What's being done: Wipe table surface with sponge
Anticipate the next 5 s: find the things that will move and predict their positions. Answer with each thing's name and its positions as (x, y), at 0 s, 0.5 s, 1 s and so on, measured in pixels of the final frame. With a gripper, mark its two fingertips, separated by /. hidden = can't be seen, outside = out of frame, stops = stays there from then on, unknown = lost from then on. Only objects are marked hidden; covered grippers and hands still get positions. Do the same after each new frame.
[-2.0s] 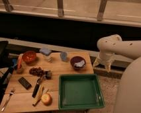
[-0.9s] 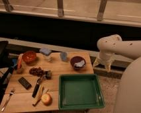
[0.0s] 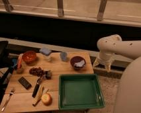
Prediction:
robot's right gripper: (95, 66)/(110, 71) (92, 65)/(107, 67) (75, 62)/(90, 60) (73, 63)/(89, 60) (66, 62)/(80, 57) (59, 60)/(71, 53) (60, 60)/(72, 54) (56, 60)/(67, 53) (50, 54)/(60, 47) (43, 51)/(53, 44) (43, 52)/(53, 44)

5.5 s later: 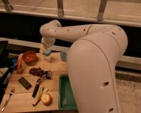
robot's right gripper: (43, 53)/(53, 45) (44, 53)/(53, 46) (42, 54)/(50, 47) (40, 54)/(48, 47) (41, 53)/(49, 46) (44, 52)/(52, 45) (47, 52)/(55, 45) (46, 53)/(53, 47) (44, 54)/(51, 48) (45, 53)/(48, 50) (46, 50)/(47, 49)

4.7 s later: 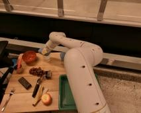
blue sponge: (44, 52) (46, 52) (48, 53) (50, 56) (51, 60) (51, 61) (54, 65) (56, 66) (56, 67) (56, 67) (55, 67)
robot's right gripper: (46, 52)/(47, 50) (46, 49)/(47, 49) (48, 50)/(49, 49) (52, 55)/(52, 55) (52, 60)/(53, 59) (52, 60)/(52, 60) (55, 64)/(56, 64) (57, 66)/(57, 65) (58, 66)/(58, 66) (57, 66)/(57, 65) (55, 66)/(56, 66)

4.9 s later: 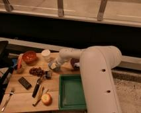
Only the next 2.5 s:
blue sponge: (54, 67) (57, 66) (54, 64) (55, 63) (56, 63) (57, 63)
robot's right gripper: (55, 66)/(56, 65) (58, 66)/(58, 66) (56, 63)/(56, 63) (54, 65)/(54, 64) (57, 66)/(58, 66) (59, 63)/(60, 63)

